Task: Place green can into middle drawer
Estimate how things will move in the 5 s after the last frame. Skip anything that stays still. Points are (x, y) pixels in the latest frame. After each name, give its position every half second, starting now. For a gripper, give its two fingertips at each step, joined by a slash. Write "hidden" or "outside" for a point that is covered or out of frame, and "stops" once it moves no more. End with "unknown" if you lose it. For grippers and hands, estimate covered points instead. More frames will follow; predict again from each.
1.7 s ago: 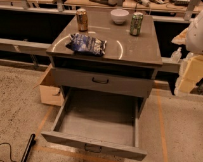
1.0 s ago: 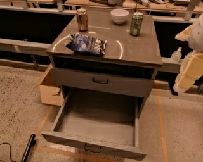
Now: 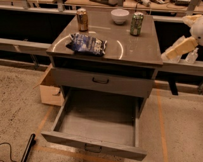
robot gripper with yellow fingers: (162, 57)/(183, 19) (148, 42)/(172, 16) (143, 37)/(168, 15) (142, 36)/(169, 16) (142, 33)/(171, 20) (138, 31)/(165, 20) (134, 30)/(160, 20) (130, 28)/(154, 19) (127, 27)/(151, 17) (125, 26)/(148, 17) (127, 25)/(142, 18)

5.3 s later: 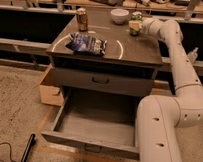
green soda can: (136, 23) (138, 22) (140, 21) (136, 23) (133, 23) (130, 28) (130, 30) (127, 31) (123, 35) (116, 44) (108, 53)
robot gripper with yellow fingers: (129, 24)/(137, 19) (132, 22)/(140, 17) (134, 20)/(141, 16) (130, 23)/(137, 19) (127, 23)/(135, 18) (124, 29)/(132, 23) (124, 31)/(133, 24) (121, 32)/(130, 26) (116, 37)/(126, 30) (109, 46)/(119, 38) (102, 56)/(113, 46)

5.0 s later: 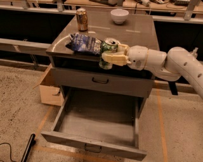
green soda can: (108, 53) (106, 63) (103, 69) (97, 82) (90, 95) (86, 105) (87, 111) (85, 115) (85, 116) (85, 115) (85, 114)
robot gripper with yellow fingers: (102, 56)/(113, 46) (100, 66)/(110, 55) (98, 73)/(108, 61) (91, 86)/(101, 73) (84, 99)/(93, 86) (81, 109)/(89, 96) (82, 116)/(89, 103) (80, 120)/(86, 107) (80, 121)/(86, 108) (81, 119)/(86, 107) (81, 118)/(86, 106)

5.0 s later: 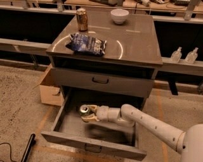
robot gripper with yellow fingers: (81, 118)/(86, 106) (80, 118)/(85, 106) (79, 118)/(84, 107) (78, 119)/(84, 107) (79, 123)/(85, 105) (79, 127)/(87, 103) (79, 124)/(85, 105) (81, 122)/(87, 105) (86, 127)/(94, 102) (92, 123)/(98, 108) (101, 118)/(103, 114)

